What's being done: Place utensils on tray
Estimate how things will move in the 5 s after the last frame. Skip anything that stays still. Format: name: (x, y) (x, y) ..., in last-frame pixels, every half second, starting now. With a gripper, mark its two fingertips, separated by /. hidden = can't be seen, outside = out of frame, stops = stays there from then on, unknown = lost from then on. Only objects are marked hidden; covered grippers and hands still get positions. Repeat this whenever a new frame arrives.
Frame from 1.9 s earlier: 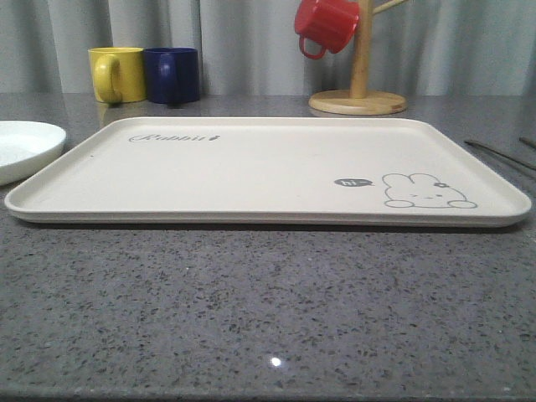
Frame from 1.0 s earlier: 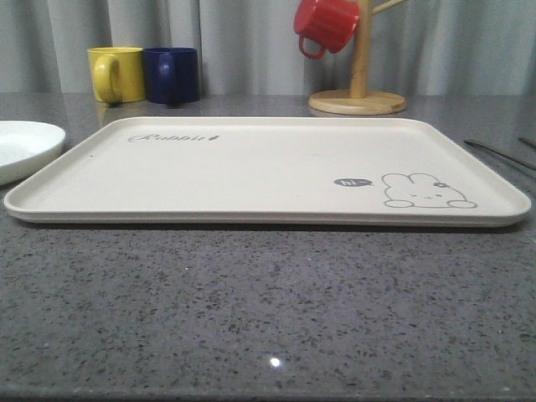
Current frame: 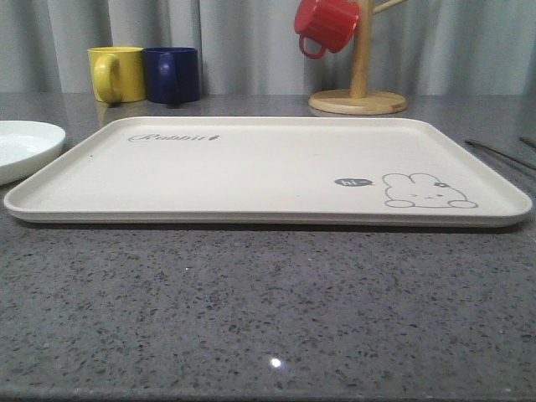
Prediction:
white plate: (27, 151) (27, 151) (27, 151) (27, 151) (27, 151) (23, 147) (28, 60) (80, 50) (143, 99) (192, 143) (185, 158)
robot's left gripper: outside outside outside outside outside outside outside outside (85, 49)/(87, 48) (82, 73)/(83, 73) (68, 80)/(90, 72)

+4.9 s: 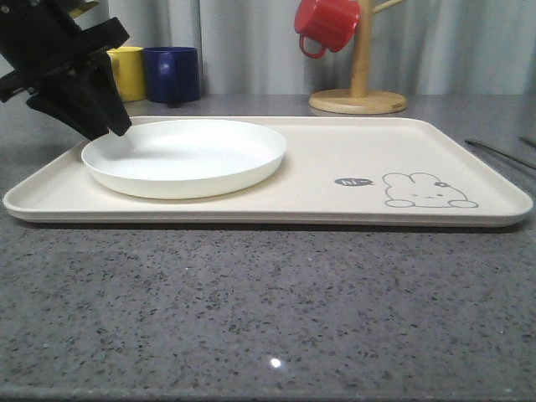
robot's left gripper: (68, 80)/(87, 73) outside outside outside outside outside outside outside outside outside outside
robot's right gripper: outside outside outside outside outside outside outside outside outside (521, 78)/outside (496, 140)/outside

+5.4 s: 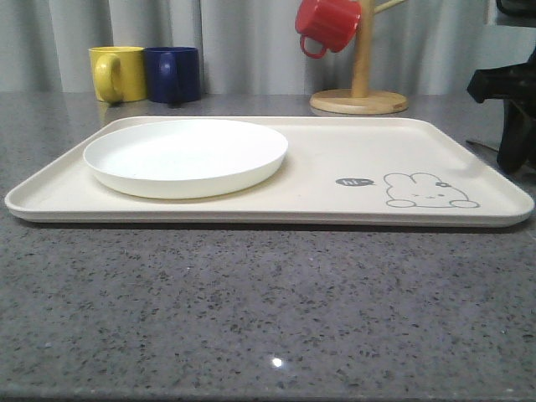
metal fork: (504, 155) (495, 84) (433, 90) (351, 142) (331, 163) (329, 169) (324, 168) stops
robot's right gripper: (499, 150)/(530, 153) (513, 103)/(520, 104) (399, 64)/(406, 65) (315, 110)/(321, 111) (312, 134)/(318, 135) (307, 141)/(324, 144) (302, 128)/(338, 135) (395, 18)/(436, 23) outside outside outside

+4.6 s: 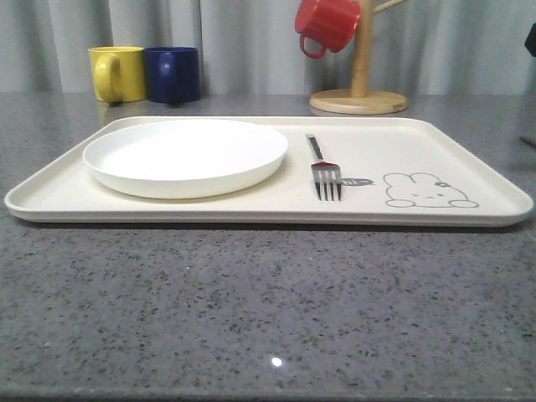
pair of metal chopsticks: (528, 142) (528, 142) (520, 110) (489, 90) (416, 144) (384, 166) (375, 175) (368, 174) stops
robot's right gripper: outside outside outside (476, 65)/(488, 67) (371, 116)/(381, 118) (359, 141)/(369, 143) (347, 142)/(378, 147) (374, 85)/(411, 90) outside outside outside

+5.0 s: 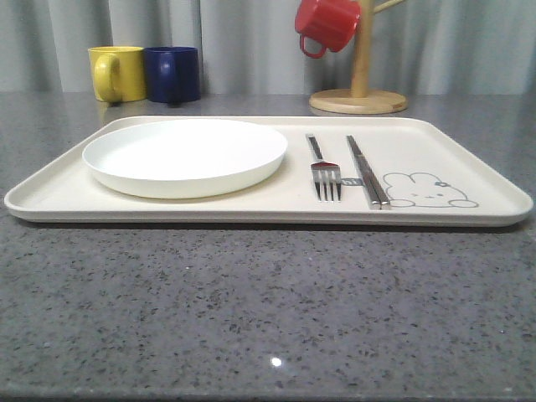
robot's right gripper: outside outside outside (418, 88)/(425, 89) (403, 141)/(409, 142) (387, 141)/(418, 147) (391, 80)/(426, 86) (504, 10)/outside outside outside outside

